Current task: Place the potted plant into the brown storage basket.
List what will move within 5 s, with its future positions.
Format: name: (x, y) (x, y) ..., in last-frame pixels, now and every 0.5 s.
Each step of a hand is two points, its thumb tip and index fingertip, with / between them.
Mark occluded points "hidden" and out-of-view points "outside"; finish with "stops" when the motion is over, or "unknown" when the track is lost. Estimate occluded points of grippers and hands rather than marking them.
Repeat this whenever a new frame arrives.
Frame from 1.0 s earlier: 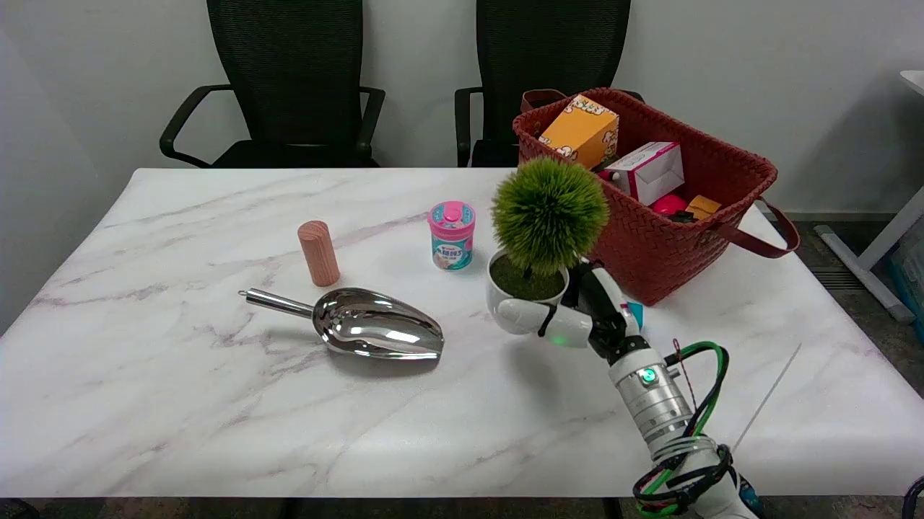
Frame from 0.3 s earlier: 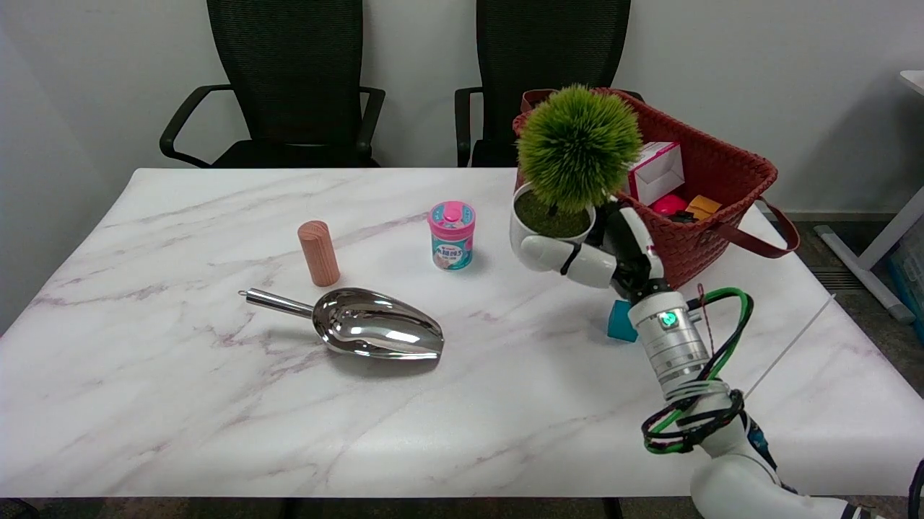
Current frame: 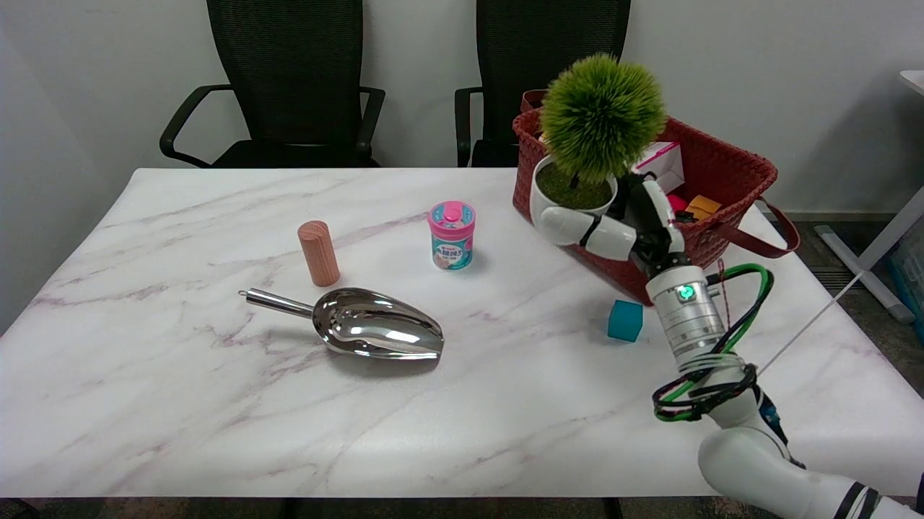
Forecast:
green plant in white pot: (592, 144) (628, 91) (647, 48) (661, 54) (662, 67) (646, 85) (625, 102) (628, 132) (631, 161) (641, 176) (641, 176)
five-fingered robot hand: (543, 218)/(596, 167) (576, 167)/(635, 110) (598, 123)/(657, 62) (619, 124)/(672, 65) (630, 132)/(675, 76) (625, 146)/(663, 89) (615, 160)/(647, 101) (616, 173)/(655, 106) (618, 186)/(664, 111) (615, 164)/(683, 62) (641, 110)/(748, 1)

